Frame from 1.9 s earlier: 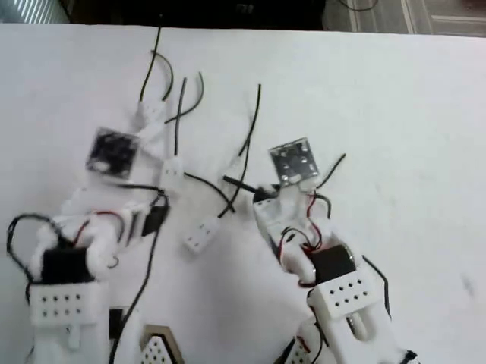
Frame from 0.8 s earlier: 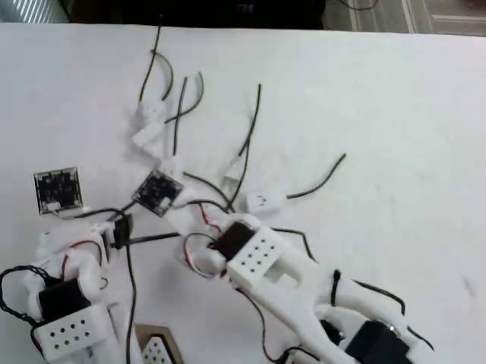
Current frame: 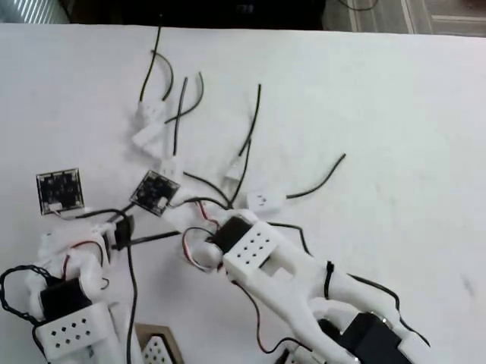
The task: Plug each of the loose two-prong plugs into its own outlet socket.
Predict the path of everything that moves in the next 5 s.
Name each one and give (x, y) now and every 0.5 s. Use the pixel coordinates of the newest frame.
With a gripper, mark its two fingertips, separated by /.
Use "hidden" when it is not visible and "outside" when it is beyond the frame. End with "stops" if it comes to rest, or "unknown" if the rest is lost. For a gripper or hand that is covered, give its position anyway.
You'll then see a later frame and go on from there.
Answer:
white plug with black cord: (234, 170) (234, 170) (232, 170) (228, 169) (223, 165) hidden hidden hidden hidden hidden hidden
right gripper: (195, 239)/(203, 229) (199, 237)/(207, 227) (199, 236)/(207, 227) (198, 229)/(206, 219) (195, 216)/(203, 207) (195, 198)/(206, 187) (202, 177)/(218, 165) (222, 170)/(244, 160) (224, 170)/(244, 161) (230, 164)/(244, 158) (235, 166)/(247, 162)

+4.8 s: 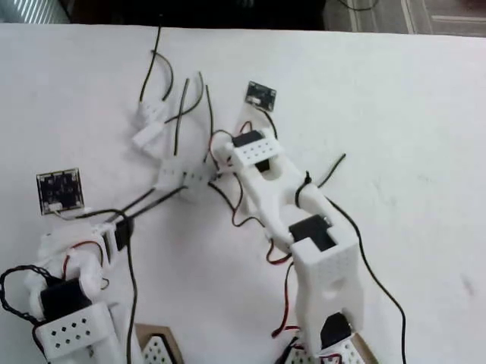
white plug with black cord: hidden hidden (266, 227) (272, 253) (273, 253) (273, 253) (270, 265) (267, 277) stops
right gripper: (235, 162)/(246, 158) (237, 174)/(248, 169) (256, 231)/(268, 224) (262, 253)/(273, 245) (269, 260)/(280, 252) (268, 263)/(282, 253) (264, 273)/(278, 264) (261, 284)/(274, 275) (259, 282)/(272, 274) (258, 281)/(271, 273) (260, 276)/(272, 268)

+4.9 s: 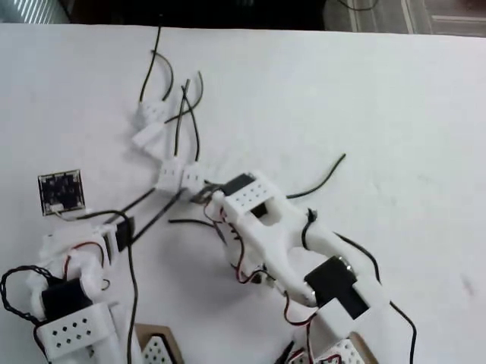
white plug with black cord: (266, 275) hidden hidden (266, 292) (268, 293) (272, 296) (273, 294) hidden hidden hidden hidden
left gripper: (131, 227)/(101, 219) (130, 225)/(100, 218) (126, 217)/(96, 213) (117, 209)/(85, 212) stops
right gripper: (259, 282)/(272, 274) (262, 253)/(273, 245) (248, 241)/(260, 232) (260, 207)/(281, 197) (266, 248)/(288, 237) (267, 287)/(289, 276) (268, 295)/(287, 285) (270, 285)/(287, 276) (274, 269)/(289, 262) (277, 253)/(290, 247) (274, 249)/(287, 243)

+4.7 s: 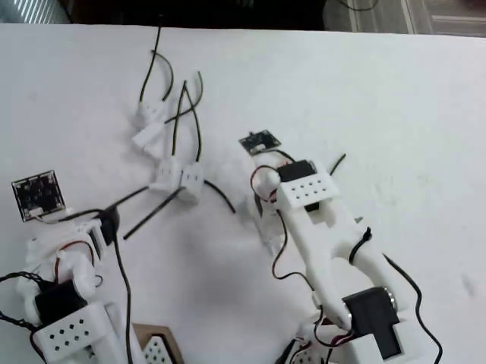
white plug with black cord: hidden hidden (275, 244) (276, 244) (276, 244) (276, 244) (274, 241) hidden (208, 209) (208, 218) (213, 218)
left gripper: (116, 208)/(84, 212) (116, 208)/(84, 212) (116, 208)/(84, 212) (116, 208)/(84, 212) (116, 208)/(84, 212) (116, 208)/(84, 212) (116, 208)/(84, 212) (116, 208)/(84, 212) (124, 202)/(85, 206) (180, 181)/(119, 188) (211, 202)/(154, 189)
right gripper: (278, 251)/(291, 246) (272, 247)/(284, 242) (268, 244)/(281, 238) (268, 246)/(283, 240) (267, 247)/(282, 241) (268, 250)/(284, 244) (268, 246)/(282, 240) (254, 216)/(265, 210) (202, 212)/(216, 202) (200, 218)/(213, 210) (204, 224)/(216, 212)

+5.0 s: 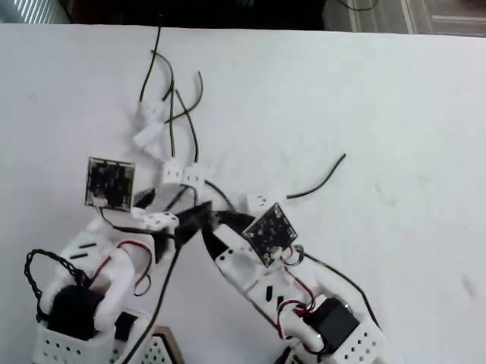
white plug with black cord: (213, 218) (220, 208) (306, 159) (352, 151) stops
left gripper: (211, 202)/(154, 189) (223, 216)/(166, 192) (229, 208)/(188, 182) (266, 223)/(237, 191) (275, 224)/(252, 193) (270, 217)/(250, 192) (264, 211)/(248, 190) (252, 220)/(237, 201) (248, 239)/(231, 218) (240, 231)/(221, 212) (246, 240)/(225, 216)
right gripper: (204, 224)/(216, 212) (217, 220)/(227, 204) (298, 152)/(312, 155) (345, 145)/(358, 149) (345, 144)/(358, 149) (346, 143)/(358, 147) (347, 142)/(358, 146) (344, 142)/(356, 147) stops

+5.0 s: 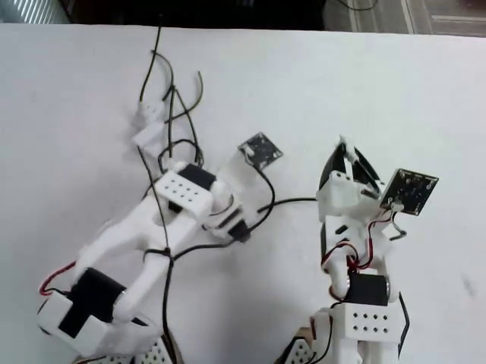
white plug with black cord: (349, 150) (349, 150) (346, 151) (327, 162) (278, 196) hidden hidden hidden hidden hidden hidden
left gripper: (246, 240)/(225, 216) (245, 239)/(228, 218) (258, 241)/(236, 215) (220, 220)/(193, 197) (152, 220)/(120, 207) (144, 227)/(114, 215) stops
right gripper: (342, 143)/(355, 147) (342, 143)/(355, 147) (340, 142)/(352, 148) (320, 153)/(333, 157) (263, 194)/(279, 191) (242, 222)/(254, 215) (243, 231)/(254, 223) stops

